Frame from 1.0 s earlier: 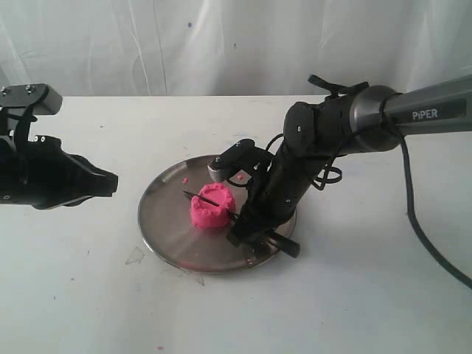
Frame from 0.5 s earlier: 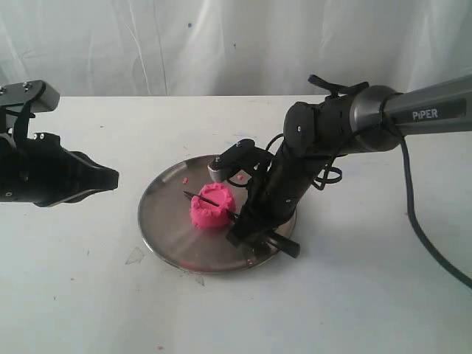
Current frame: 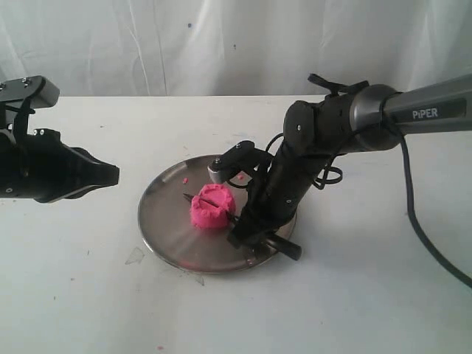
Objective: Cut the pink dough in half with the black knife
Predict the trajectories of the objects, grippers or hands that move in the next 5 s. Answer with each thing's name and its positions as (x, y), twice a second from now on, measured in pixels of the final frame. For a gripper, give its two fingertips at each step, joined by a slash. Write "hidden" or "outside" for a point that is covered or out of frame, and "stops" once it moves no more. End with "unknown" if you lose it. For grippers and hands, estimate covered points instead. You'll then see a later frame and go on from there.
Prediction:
black knife: (243, 224) (237, 228) (237, 228) (244, 220) (249, 182) (273, 178) (263, 175) (255, 190) (255, 190) (247, 195) (245, 197)
robot's right gripper: (248, 242)/(255, 236) (243, 248)/(250, 242) (242, 246)/(249, 240) (251, 234)/(258, 228) (254, 191)/(262, 185) (273, 194)/(281, 191) (259, 196)/(267, 193) (254, 206)/(262, 203) (251, 209)/(265, 202) (249, 197)/(267, 188) (358, 183)/(368, 179)

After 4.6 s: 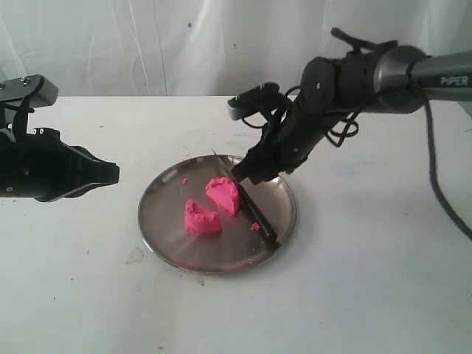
robot's left gripper: (116, 175)/(118, 175) (108, 172)/(111, 172) (0, 177)/(4, 177) outside outside outside outside outside outside outside outside
robot's right gripper: (251, 180)/(270, 170) (380, 215)/(381, 215) outside outside outside outside outside outside stops

